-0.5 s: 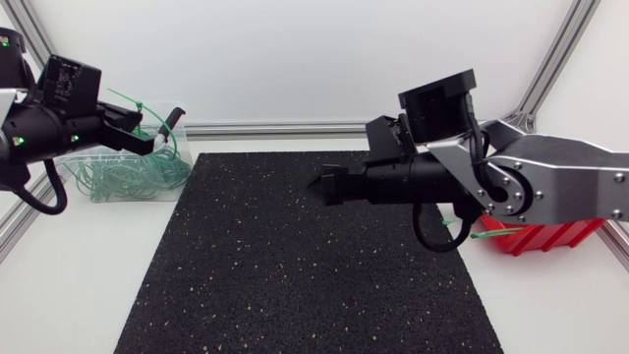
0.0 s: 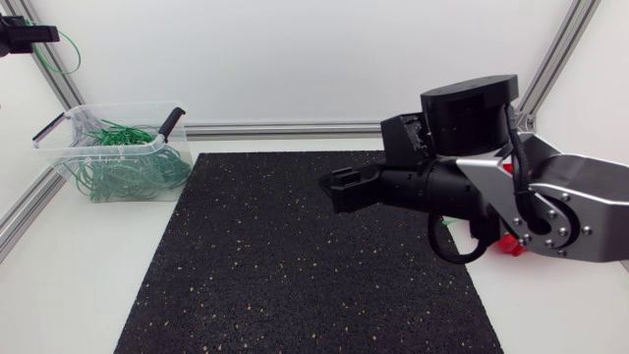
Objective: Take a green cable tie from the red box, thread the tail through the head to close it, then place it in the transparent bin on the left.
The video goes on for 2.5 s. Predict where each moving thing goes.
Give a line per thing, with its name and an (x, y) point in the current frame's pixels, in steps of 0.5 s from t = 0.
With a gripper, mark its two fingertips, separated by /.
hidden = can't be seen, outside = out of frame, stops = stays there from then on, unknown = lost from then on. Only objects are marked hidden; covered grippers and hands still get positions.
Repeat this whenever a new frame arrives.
looped green cable tie: (55, 48) (94, 121) (110, 149) stops
robot's left gripper: (33, 34)/(34, 34) (70, 121)/(106, 122) (46, 114)/(102, 118) (37, 155)/(99, 160) (40, 185)/(105, 189) (62, 214)/(122, 216)
robot's right gripper: (314, 183)/(355, 173) (339, 182)/(382, 170) (416, 164)/(463, 157) (474, 179)/(529, 175) (486, 201)/(541, 199) (490, 214)/(546, 213)

